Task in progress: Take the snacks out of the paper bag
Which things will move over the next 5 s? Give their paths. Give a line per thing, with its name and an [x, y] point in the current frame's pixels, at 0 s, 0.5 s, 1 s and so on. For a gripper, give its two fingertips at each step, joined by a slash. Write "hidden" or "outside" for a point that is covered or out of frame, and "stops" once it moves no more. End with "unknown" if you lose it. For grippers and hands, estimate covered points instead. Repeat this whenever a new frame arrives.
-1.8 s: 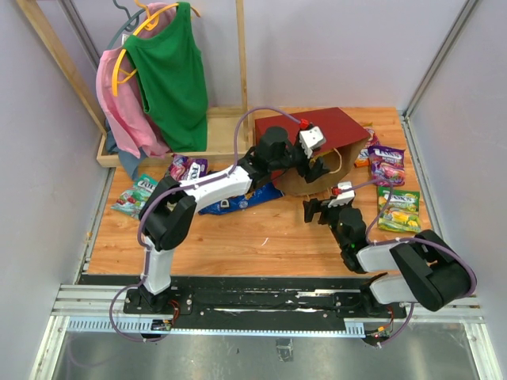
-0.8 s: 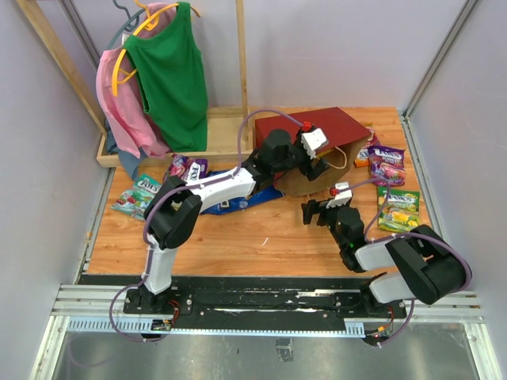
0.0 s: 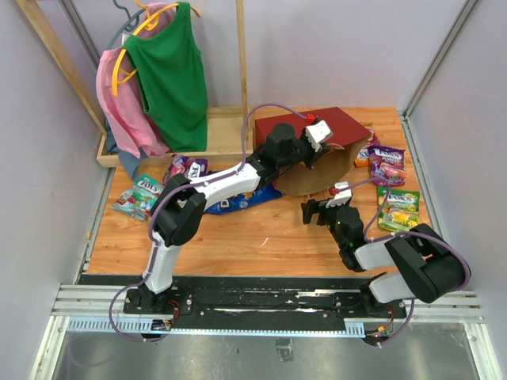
yellow M&M's packet: hidden hidden [315, 152] [317, 152] hidden hidden hidden hidden [317, 158] [319, 162] [328, 166]
robot's left gripper: [331, 149]/[331, 149] [324, 145]/[324, 145] [318, 130]/[318, 130] [315, 132]/[315, 132] [314, 132]/[314, 132] [315, 129]/[316, 129] [315, 127]/[315, 127] [314, 127]/[315, 127] [310, 125]/[310, 125] [304, 128]/[304, 128] [292, 133]/[292, 133]
robot's right gripper: [302, 203]/[327, 198] [301, 184]/[322, 179] [294, 173]/[311, 170] [297, 167]/[311, 170] [306, 155]/[318, 164] [304, 155]/[312, 164] [304, 150]/[311, 159] [306, 154]/[307, 155] [312, 162]/[312, 162] [313, 167]/[313, 167] [322, 167]/[322, 168]

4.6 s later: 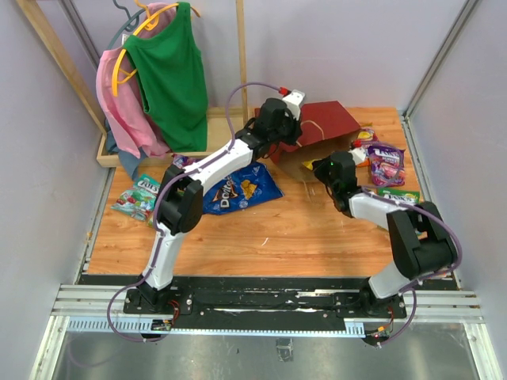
red paper bag: [310, 139] [306, 139] [302, 139] [301, 139] [300, 139] [300, 139] [300, 139] [299, 139] stops
yellow M&M's packet: [320, 163] [330, 172] [339, 199] [344, 211] [338, 206] [337, 205] [337, 205] [343, 202] [351, 198] [353, 196] [352, 193]
robot's left gripper: [301, 132]/[301, 132] [290, 132]/[290, 132] [285, 132]/[285, 132] [284, 132]/[284, 132] [282, 131]/[282, 131] [282, 131]/[282, 131] [281, 131]/[281, 131] [279, 129]/[279, 129] [276, 130]/[276, 130] stops
robot's right gripper: [314, 162]/[315, 163] [326, 175]/[326, 176] [333, 203]/[334, 203] [339, 223]/[340, 223] [340, 210]/[344, 215] [334, 201]/[341, 203] [331, 207]/[333, 207] [338, 203]/[341, 204] [348, 203]/[352, 204] [352, 201]/[360, 204] [350, 194]/[359, 199]

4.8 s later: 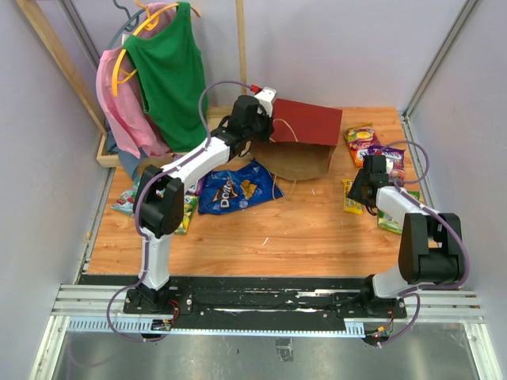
yellow M&M's packet: [353, 196] [348, 188] stops
robot's left gripper: [273, 129]/[273, 129] [271, 128]/[271, 128] [272, 129]/[272, 129] [273, 130]/[273, 130] [277, 120]/[277, 120] [281, 122]/[281, 122] [293, 112]/[293, 112] [298, 116]/[298, 116] stops
robot's right gripper: [353, 196]/[363, 200] [346, 184]/[356, 189] [329, 160]/[343, 165] [276, 167]/[299, 164] [270, 166]/[291, 169] [277, 149]/[294, 159] [272, 132]/[287, 143] [274, 146]/[290, 153] [271, 148]/[285, 157] [267, 136]/[280, 146] [272, 135]/[284, 143]

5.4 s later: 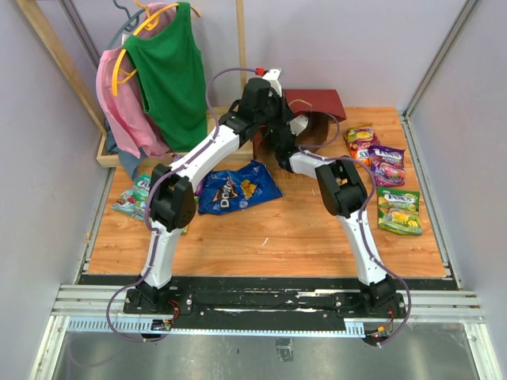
purple Fox's candy packet: hidden hidden hidden hidden hidden hidden hidden hidden hidden [293, 131] [295, 143]
robot's right gripper: [275, 135]/[279, 137] [285, 139]/[285, 139] [278, 135]/[284, 143] [279, 124]/[286, 138] [284, 127]/[291, 142] [289, 135]/[296, 151] [291, 132]/[297, 143] [289, 125]/[294, 135] [289, 127]/[289, 127] [292, 138]/[292, 139] [296, 149]/[297, 150]

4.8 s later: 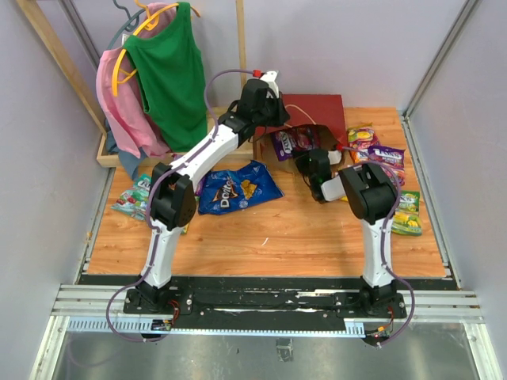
purple Fox's candy packet: [295, 142] [294, 145] [288, 157] [290, 184] [297, 206] [301, 211] [303, 214] stops
robot's left gripper: [288, 116]/[288, 116] [280, 123]/[280, 123] [271, 121]/[271, 121] [267, 121]/[267, 121] [265, 120]/[265, 120] [264, 119]/[264, 119] [259, 119]/[270, 119] [248, 118]/[267, 120] [226, 110]/[247, 111] stops
robot's right gripper: [293, 151]/[294, 152] [296, 141]/[296, 142] [292, 163]/[293, 163] [292, 190]/[292, 191] [301, 214]/[302, 214] [310, 221]/[328, 225] [321, 186]/[349, 187] [318, 167]/[339, 166] [331, 159]/[339, 158] [336, 151]/[338, 151] [336, 131]/[337, 131]

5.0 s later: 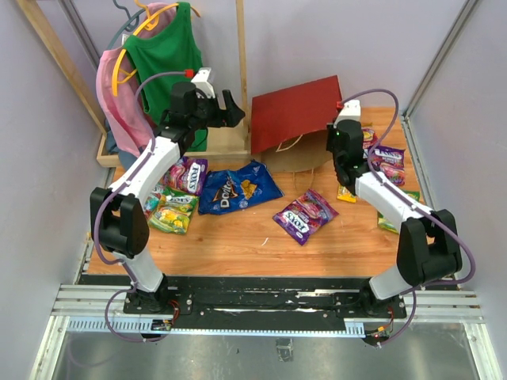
red paper bag: [295, 126] [305, 109] [300, 115] [290, 111] [283, 112] stops
robot's left gripper: [223, 112]/[244, 113] [222, 112]/[243, 113] [231, 121]/[250, 128] [257, 129]/[270, 147] [252, 117]/[273, 133] [250, 114]/[271, 125] [250, 115]/[271, 127] [248, 117]/[270, 127] [247, 115]/[269, 125] [246, 115]/[268, 125] [243, 115]/[265, 124]
robot's right gripper: [336, 131]/[337, 131] [339, 98]/[340, 98] [318, 102]/[319, 102] [296, 111]/[300, 108] [277, 113]/[283, 107] [265, 115]/[284, 97] [282, 139]/[308, 119] [306, 157]/[333, 157] [303, 170]/[321, 177] [297, 162]/[313, 169] [300, 153]/[312, 158]

